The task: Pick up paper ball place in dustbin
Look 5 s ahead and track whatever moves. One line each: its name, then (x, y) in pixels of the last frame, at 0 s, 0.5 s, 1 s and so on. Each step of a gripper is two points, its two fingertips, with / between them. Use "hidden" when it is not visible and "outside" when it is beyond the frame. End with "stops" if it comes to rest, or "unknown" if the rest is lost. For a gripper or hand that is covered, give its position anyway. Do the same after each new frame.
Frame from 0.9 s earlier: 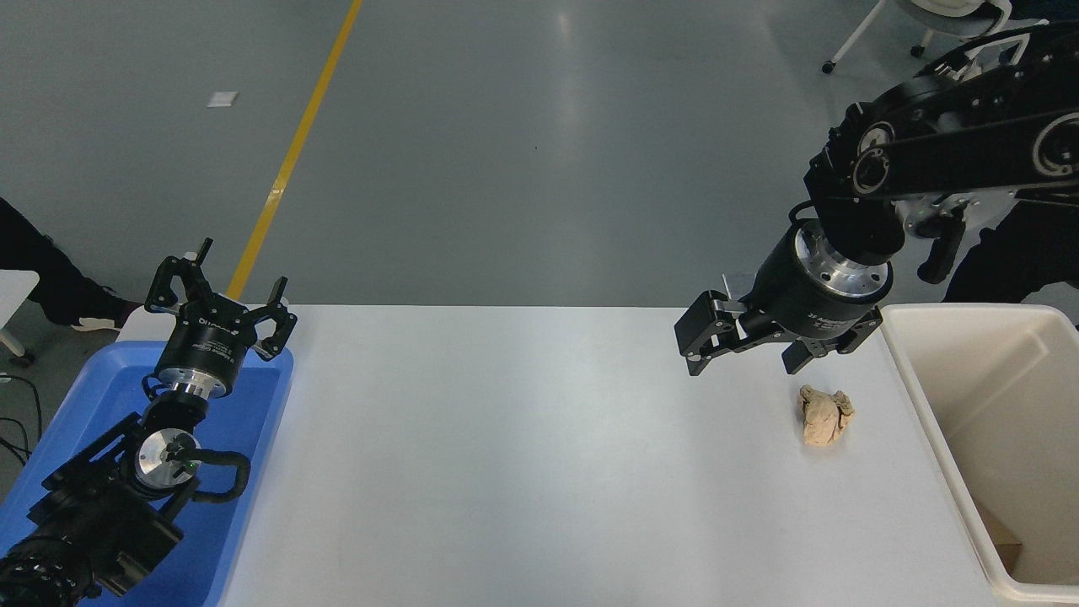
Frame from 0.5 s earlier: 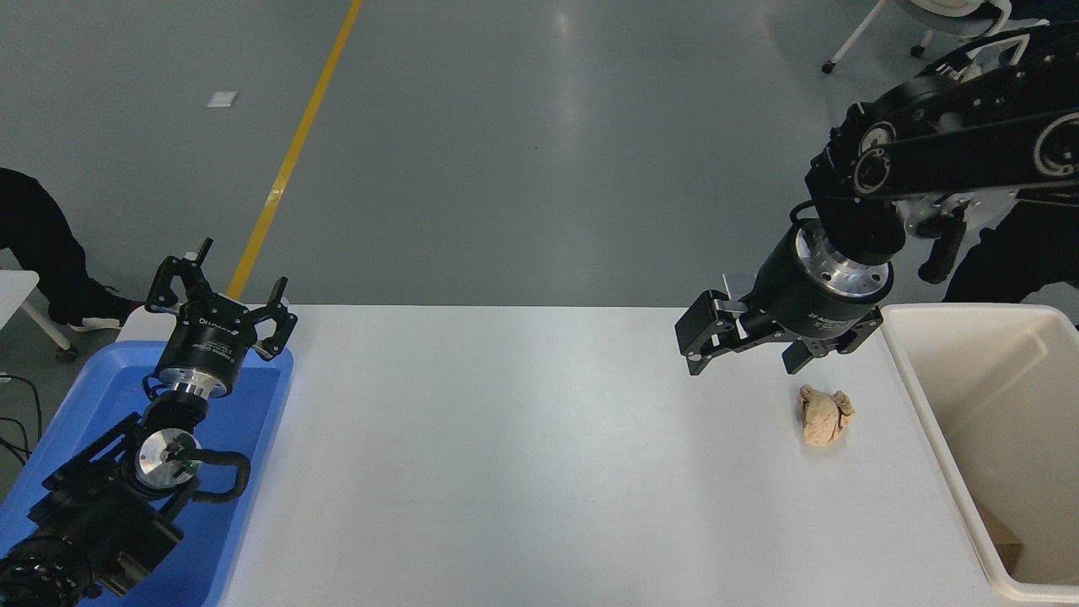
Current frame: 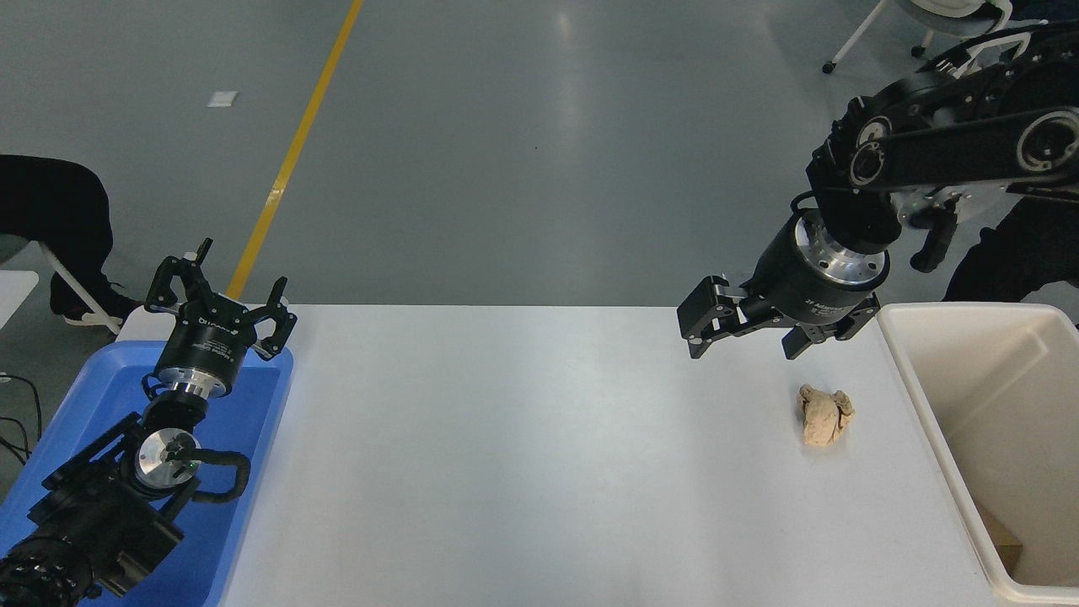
crumpled brown paper ball: (826, 416) (826, 416) (826, 416) (826, 416) (826, 416) (826, 416) (826, 416) (826, 416) (826, 419) (821, 415) (853, 362)
robot's right gripper: (697, 349)/(784, 351) (712, 314)/(796, 320) (730, 282)/(812, 291) (774, 248)/(852, 267) (824, 285)/(899, 309) (847, 316)/(913, 348) (840, 347)/(895, 389) (814, 376)/(865, 420) (821, 399)/(849, 423) (821, 415)/(821, 415) (849, 369)/(849, 369)

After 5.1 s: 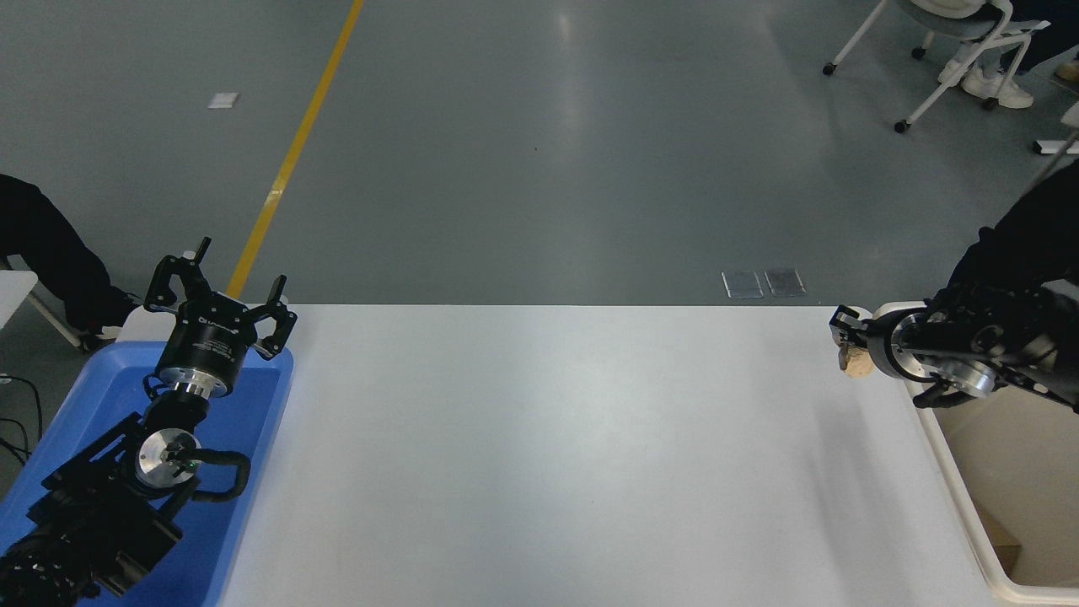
crumpled brown paper ball: (861, 349) (893, 274) (932, 224) (966, 207) hidden hidden hidden hidden hidden hidden hidden
robot's right gripper: (859, 351)/(859, 351) (894, 267)/(894, 267) (935, 213)/(935, 213) (967, 195)/(967, 195) outside outside outside outside (1055, 367)/outside (960, 246)/(978, 309) (916, 159)/(930, 225)

